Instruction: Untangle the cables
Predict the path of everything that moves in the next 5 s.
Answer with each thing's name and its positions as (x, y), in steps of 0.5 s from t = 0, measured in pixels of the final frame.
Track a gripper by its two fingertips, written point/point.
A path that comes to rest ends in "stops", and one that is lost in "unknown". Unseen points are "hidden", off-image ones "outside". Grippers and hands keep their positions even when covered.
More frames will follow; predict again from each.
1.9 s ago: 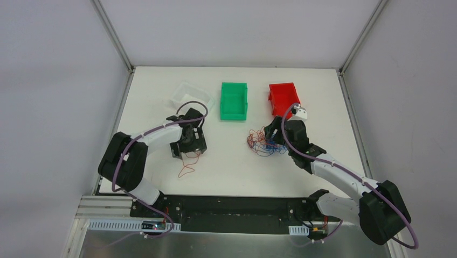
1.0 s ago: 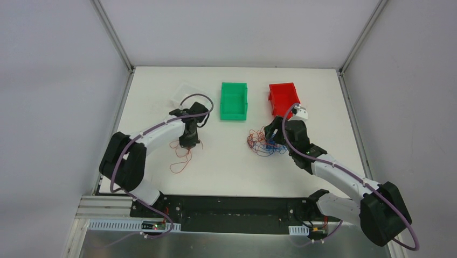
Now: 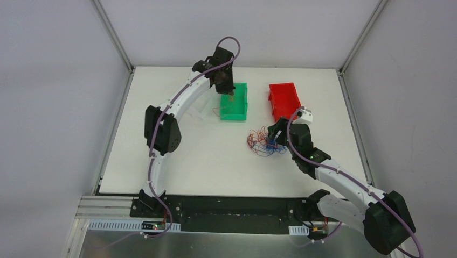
orange cable: (226, 105) (233, 101) stops
orange cable: (257, 140) (257, 140) (257, 140) (257, 140) (257, 140) (257, 140) (257, 140) (255, 140) (247, 140) stops
blue cable: (273, 147) (273, 147) (273, 147) (273, 147) (273, 147) (273, 147) (272, 147) (269, 147) (262, 146) stops
tangled multicoloured cable bundle: (266, 143) (266, 143) (266, 143) (266, 143) (266, 143) (266, 143) (265, 143) (263, 143) (256, 144) stops
robot's left gripper: (234, 93)/(234, 93) (240, 90)/(240, 90) (232, 102)/(232, 102) (224, 95)/(235, 96) (213, 94)/(232, 95) (217, 125)/(234, 131) (228, 124)/(243, 132) (227, 124)/(243, 132) (226, 126)/(242, 133) (231, 127)/(245, 134) (233, 130)/(243, 135)
robot's right gripper: (269, 127)/(282, 131) (269, 127)/(282, 131) (269, 127)/(282, 131) (269, 128)/(281, 132) (269, 129)/(281, 133) (270, 130)/(283, 134) (277, 129)/(288, 135) (260, 133)/(270, 139) (257, 130)/(268, 135) (260, 133)/(267, 136) (259, 136)/(264, 138)

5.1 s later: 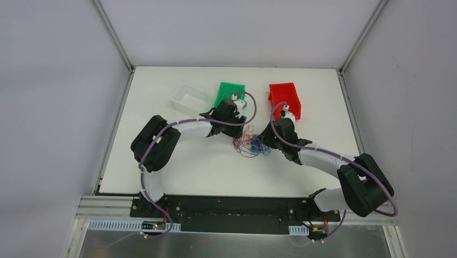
orange cable: (244, 140) (242, 138) (239, 137) (235, 134) (234, 133) (235, 134) (229, 133) (218, 132) (207, 138) (203, 141) (202, 141)
blue cable: (259, 147) (257, 147) (255, 146) (259, 144) (263, 143) (263, 143) (266, 142) (271, 141) (277, 141) (274, 140) hidden
tangled multicoloured cable bundle: (253, 144) (251, 144) (250, 144) (254, 142) (258, 140) (258, 140) (260, 140) (264, 139) (268, 141) (263, 144) (263, 144)
robot's left gripper: (234, 131)/(242, 135) (234, 132)/(234, 132) (233, 127)/(233, 127) (217, 121)/(218, 121) (208, 117)/(221, 119) (213, 126)/(228, 128) (213, 126)/(213, 126) (188, 120)/(188, 120) (168, 121)/(168, 121) (170, 124)/(170, 124) (173, 124)/(173, 124)
robot's right gripper: (259, 136)/(264, 138) (255, 137)/(264, 140) (251, 137)/(258, 139) (265, 136)/(265, 136) (270, 135)/(270, 135) (269, 135)/(269, 135) (270, 135)/(270, 135) (283, 135)/(283, 135) (290, 135)/(290, 135) (271, 130)/(282, 134) (237, 145)/(248, 140)

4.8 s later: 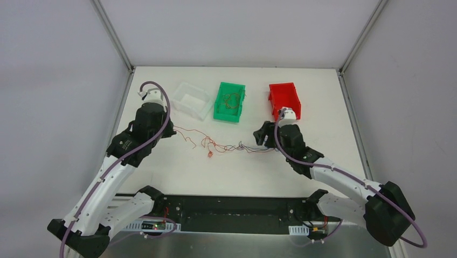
orange cable: (202, 141) (201, 141) (200, 136) (171, 134) (179, 135) (208, 116) (228, 94) (226, 91) (227, 91) (228, 73) (227, 73)
tangled multicoloured cable bundle: (260, 146) (266, 142) (269, 140) (273, 140) stops
robot's left gripper: (172, 123)/(172, 123) (173, 123)/(173, 123) (170, 118)/(170, 118) (146, 113)/(146, 113) (158, 112)/(158, 112) (187, 89)/(187, 89) (212, 61)/(212, 61) (225, 69)/(225, 69) (224, 70)/(224, 70) (224, 45)/(224, 45) (224, 42)/(224, 42)
robot's right gripper: (254, 133)/(266, 133) (224, 145)/(235, 139) (234, 148)/(236, 147) (273, 132)/(273, 132) (279, 133)/(279, 133) (274, 130)/(284, 135) stops

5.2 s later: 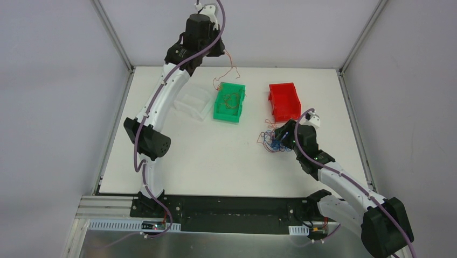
orange cable: (226, 73) (236, 80) (234, 93) (234, 96) (231, 101) (231, 101) stops
robot's left gripper: (224, 46)/(224, 46) (226, 52)/(226, 52) (229, 64)/(229, 64) (229, 69)/(229, 69) (224, 79)/(224, 79) (222, 86)/(222, 86) (225, 92)/(225, 92) (232, 97)/(232, 98) (227, 88)/(237, 91) (221, 90)/(238, 93) (196, 126)/(216, 127)
robot's right gripper: (276, 130)/(286, 135) (276, 130)/(286, 135) (276, 130)/(286, 135) (276, 130)/(286, 135) (276, 130)/(286, 135) (276, 130)/(286, 135) (276, 130)/(286, 135) (276, 130)/(286, 135) (276, 130)/(286, 135) (277, 130)/(290, 137) (273, 142)/(285, 150)

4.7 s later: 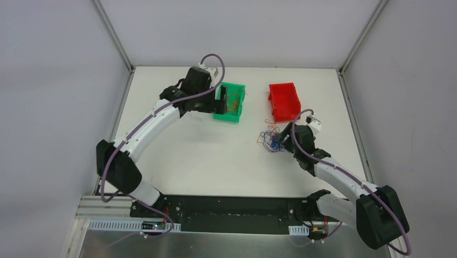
blue cable: (276, 143) (271, 143) (269, 150) (269, 151) (253, 160) (248, 163) (248, 164) (246, 155) (248, 150) (251, 150) (242, 150)
tangled multicoloured cable bundle: (273, 140) (267, 138) (266, 141) (265, 140) (252, 149) (248, 152) (248, 152) (240, 146) (217, 144) (207, 145) (206, 146)
robot's left gripper: (208, 108)/(228, 110) (193, 136)/(212, 137) (200, 134)/(218, 135) (201, 136)/(218, 137) (202, 136)/(219, 137) (221, 146)/(236, 148) (233, 153)/(245, 154) (234, 150)/(234, 150) (200, 140)/(200, 140) (195, 143)/(195, 143) (191, 145)/(191, 145)
robot's right gripper: (279, 135)/(292, 143) (257, 149)/(269, 155) (269, 137)/(282, 144) (277, 134)/(286, 143) (249, 151)/(260, 157) (264, 143)/(272, 147) (254, 157)/(258, 158) (263, 154)/(263, 154) (289, 147)/(289, 147) (294, 148)/(294, 148) (287, 144)/(289, 145)

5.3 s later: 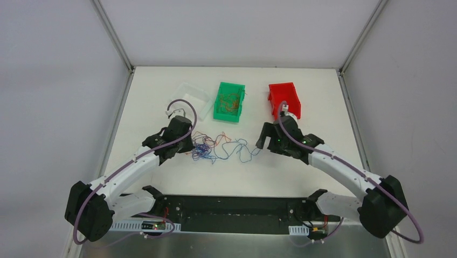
blue cable: (233, 150) (232, 153) (231, 153) (244, 146) (260, 138) (278, 125) (301, 122) (319, 116) (311, 96) (299, 69) (301, 41)
tangled multicoloured cable bundle: (205, 146) (204, 146) (204, 146) (199, 145) (194, 143) (190, 143) (183, 146) (180, 146) (186, 143) stops
robot's left gripper: (192, 144)/(192, 144) (193, 145)/(193, 145) (193, 144)/(193, 144) (191, 142)/(191, 142) (179, 140)/(179, 140) (170, 142)/(170, 142) (157, 149)/(157, 149) (171, 144)/(171, 144) (182, 141)/(182, 141) stops
robot's right gripper: (257, 144)/(275, 149) (229, 143)/(249, 143) (239, 150)/(258, 149) (261, 150)/(261, 150) (299, 127)/(299, 127) (327, 109)/(327, 109) (347, 115)/(347, 115) (311, 127)/(311, 127) (327, 71)/(327, 71) (322, 40)/(322, 40) (320, 16)/(320, 16)

